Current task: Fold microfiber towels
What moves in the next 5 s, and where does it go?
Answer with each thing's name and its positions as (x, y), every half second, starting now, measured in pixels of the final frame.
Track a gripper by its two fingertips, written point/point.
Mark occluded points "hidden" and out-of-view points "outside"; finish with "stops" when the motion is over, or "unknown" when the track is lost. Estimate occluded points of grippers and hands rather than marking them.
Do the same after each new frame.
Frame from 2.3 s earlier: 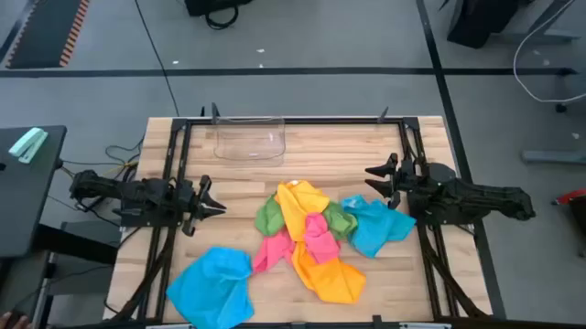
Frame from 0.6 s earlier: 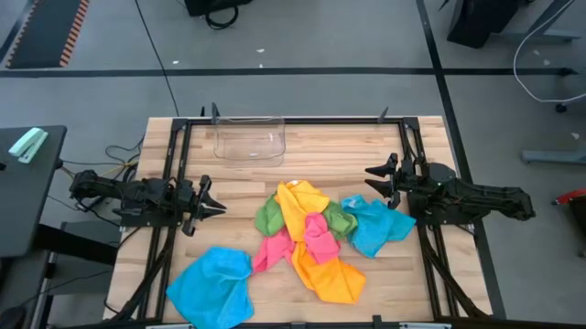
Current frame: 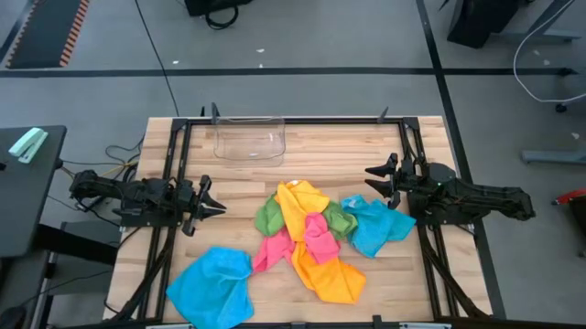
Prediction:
robot's left gripper: (226, 209)/(225, 212) (226, 209)/(225, 212) (219, 202)/(217, 205) (223, 196)/(222, 198) (236, 199)/(236, 203) (236, 206)/(237, 212) (235, 212)/(238, 220) (235, 215)/(237, 223) (238, 230)/(239, 239) (232, 249)/(232, 258) (236, 250)/(235, 257)
robot's right gripper: (364, 180)/(364, 169) (364, 180)/(364, 169) (364, 180)/(365, 169) (365, 178)/(365, 169) (363, 174)/(364, 166) (355, 175)/(355, 166) (345, 191)/(344, 180) (325, 200)/(324, 188) (316, 203)/(316, 191) (317, 202)/(316, 189) (316, 188)/(317, 175)

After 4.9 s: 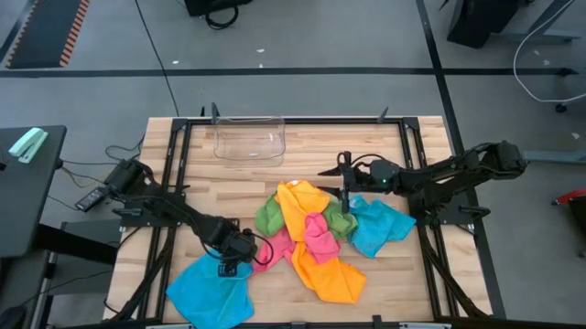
blue microfiber towel: (212, 288) (212, 288) (214, 276) (221, 264) (228, 252) (239, 238) (240, 233) (241, 228) (243, 220) (243, 213) (245, 206)
robot's left gripper: (236, 250)/(235, 258) (235, 251)/(235, 251) (230, 228)/(230, 229) (238, 205)/(238, 205) (252, 205)/(252, 206) (269, 193)/(269, 193) (264, 193)/(264, 193) (264, 182)/(264, 182) (263, 169)/(263, 170) (257, 166)/(257, 167) (253, 161)/(253, 161)
robot's right gripper: (316, 187)/(317, 174) (317, 189)/(317, 177) (317, 191)/(317, 179) (317, 191)/(317, 178) (317, 193)/(317, 180) (318, 194)/(317, 182) (318, 197)/(318, 185) (317, 204)/(317, 191) (296, 206)/(296, 193) (277, 201)/(277, 189) (268, 210)/(268, 198)

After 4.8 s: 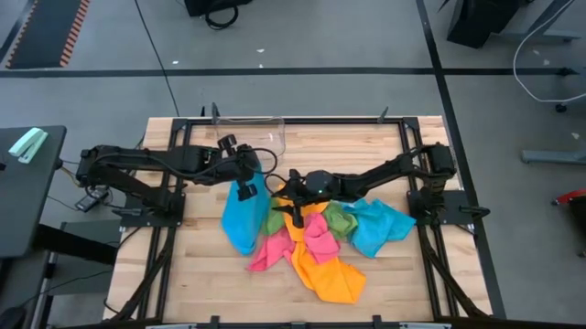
blue microfiber towel: (244, 208) (246, 203) (248, 196) (249, 191) (252, 192) (257, 204) (262, 217) (260, 221) (262, 216) (263, 197) (279, 170)
robot's left gripper: (254, 162)/(254, 163) (252, 159)/(252, 160) (253, 154)/(254, 155) (256, 150)/(256, 151) (252, 159)/(252, 160) (262, 197)/(262, 199) (261, 228)/(260, 229) (252, 239)/(252, 240) (251, 205)/(252, 206) (246, 174)/(247, 174) (259, 136)/(259, 137)
robot's right gripper: (271, 209)/(271, 197) (267, 203)/(267, 191) (267, 198)/(268, 187) (266, 191)/(266, 184) (271, 189)/(271, 188) (284, 220)/(284, 219) (282, 235)/(282, 234) (281, 245)/(280, 245) (279, 216)/(278, 216) (280, 183)/(280, 182) (293, 148)/(292, 147)

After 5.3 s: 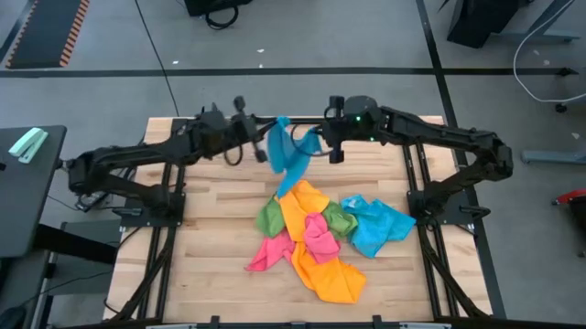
blue microfiber towel: (291, 153) (309, 138) (323, 125) (324, 142) (323, 161) (320, 177) (315, 179) (314, 179) (312, 186) (277, 201) (244, 229)
robot's left gripper: (279, 118)/(280, 119) (302, 107)/(302, 108) (315, 97)/(315, 98) (319, 133)/(319, 134) (312, 170)/(312, 171) (301, 199)/(301, 199) (303, 188)/(303, 188) (303, 183)/(304, 184) (288, 198)/(288, 199) (236, 228)/(236, 229) (211, 260)/(211, 261)
robot's right gripper: (311, 131)/(311, 130) (329, 109)/(329, 108) (343, 100)/(343, 100) (344, 139)/(345, 138) (340, 191)/(340, 190) (339, 211)/(338, 205) (320, 200)/(318, 189) (315, 197)/(315, 186) (333, 224)/(331, 213) (326, 215)/(323, 204) (309, 226)/(305, 215)

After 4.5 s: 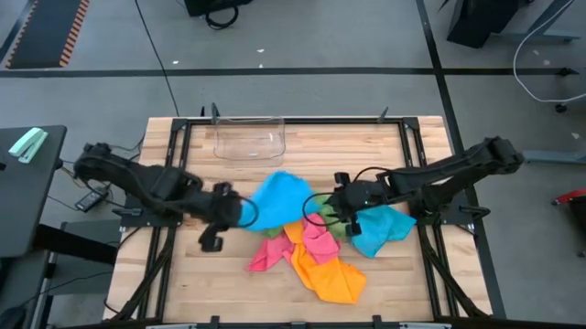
blue microfiber towel: (277, 201) (244, 229) (250, 234) stops
robot's left gripper: (236, 228)/(236, 229) (211, 260)/(211, 261) (228, 261)/(228, 263) (257, 253)/(257, 254) (265, 247)/(265, 249) (266, 245)/(266, 248) (266, 246)/(267, 251) (242, 270)/(244, 279) (218, 262)/(219, 269) (219, 271)/(220, 276) (224, 266)/(225, 276)
robot's right gripper: (326, 215)/(323, 204) (309, 226)/(305, 215) (293, 239)/(289, 228) (282, 261)/(276, 249) (272, 260)/(267, 247) (271, 255)/(267, 244) (271, 248)/(271, 247) (279, 254)/(279, 254) stops

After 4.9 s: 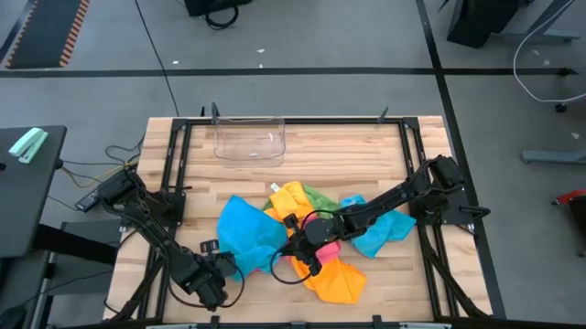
blue microfiber towel: (251, 235) (251, 234) (250, 232) (249, 228) (249, 220) (252, 207) (255, 205) (254, 205) (254, 207) (254, 211) (250, 215)
robot's left gripper: (223, 267)/(224, 277) (221, 268)/(221, 268) (211, 240)/(211, 240) (214, 230)/(214, 231) (215, 199)/(215, 199) (219, 178)/(219, 178) (237, 184)/(237, 185) (226, 165)/(226, 166) (238, 191)/(238, 192) (231, 199)/(230, 200) (227, 228)/(227, 229)
robot's right gripper: (279, 255)/(279, 254) (279, 254)/(279, 254) (274, 251)/(273, 248) (276, 244)/(275, 242) (273, 219)/(271, 216) (271, 195)/(270, 192) (271, 174)/(269, 171) (266, 177)/(265, 174) (270, 200)/(268, 198) (270, 203)/(267, 199) (271, 219)/(267, 211)

